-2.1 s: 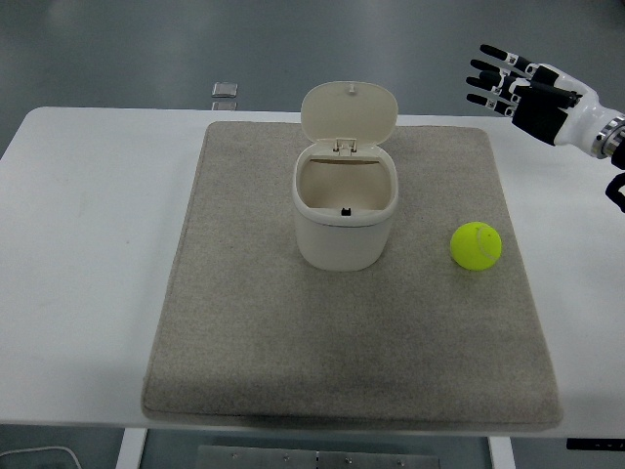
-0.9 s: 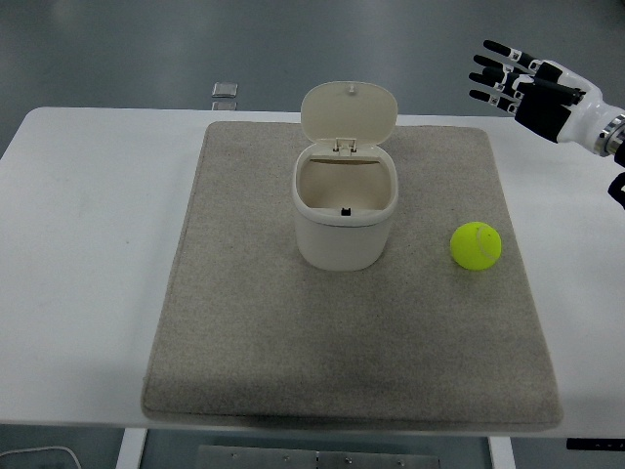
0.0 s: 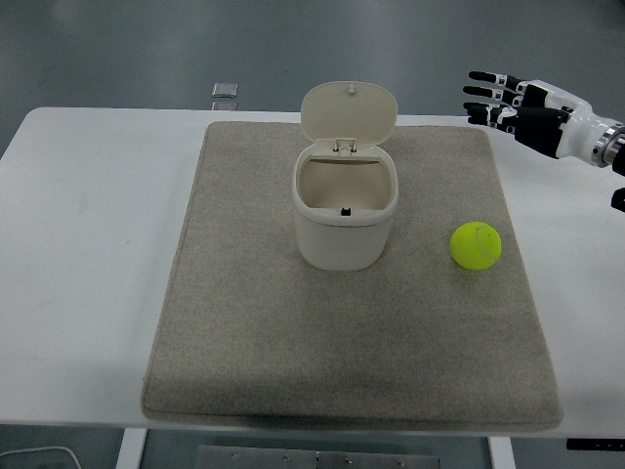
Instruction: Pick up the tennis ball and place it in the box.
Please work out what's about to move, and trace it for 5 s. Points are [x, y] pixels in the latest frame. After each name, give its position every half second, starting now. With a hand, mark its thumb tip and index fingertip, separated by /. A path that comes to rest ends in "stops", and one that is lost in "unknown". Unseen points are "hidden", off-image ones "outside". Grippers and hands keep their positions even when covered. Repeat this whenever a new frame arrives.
yellow tennis ball: [476, 246] [476, 246] [476, 246] [476, 246] [476, 246] [476, 246] [476, 246] [476, 246] [476, 245] [483, 229] [488, 193]
black and white robot hand: [470, 119]/[470, 74] [496, 147]/[490, 94] [497, 191]/[474, 129] [499, 240]/[463, 174] [494, 258]/[459, 194] [492, 272]/[457, 210] [484, 281]/[448, 220] [484, 277]/[450, 221] [482, 270]/[453, 225] [488, 254]/[460, 208] [494, 222]/[462, 170]

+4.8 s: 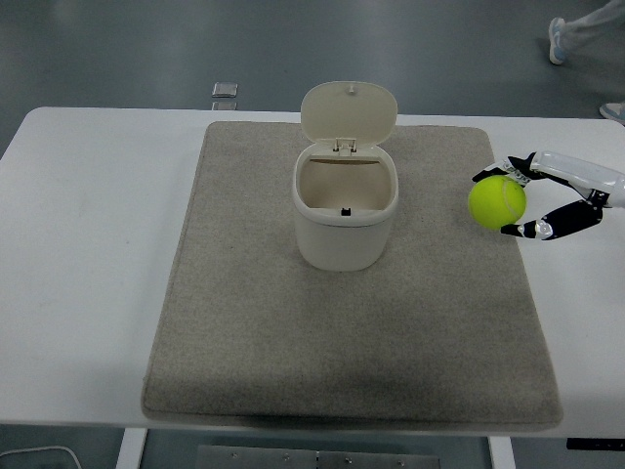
yellow tennis ball: [497, 202] [475, 180] [395, 164] [376, 162] [372, 170] [358, 188] [349, 199] stops
black and white robot hand: [502, 230]/[474, 180] [484, 211]/[446, 157] [404, 195]/[367, 140] [383, 191]/[350, 137] [379, 199]/[346, 144] [405, 206]/[365, 141] [449, 194]/[409, 123] [496, 136]/[475, 72] [511, 129]/[483, 80] [525, 111]/[497, 72] [531, 92]/[510, 58]

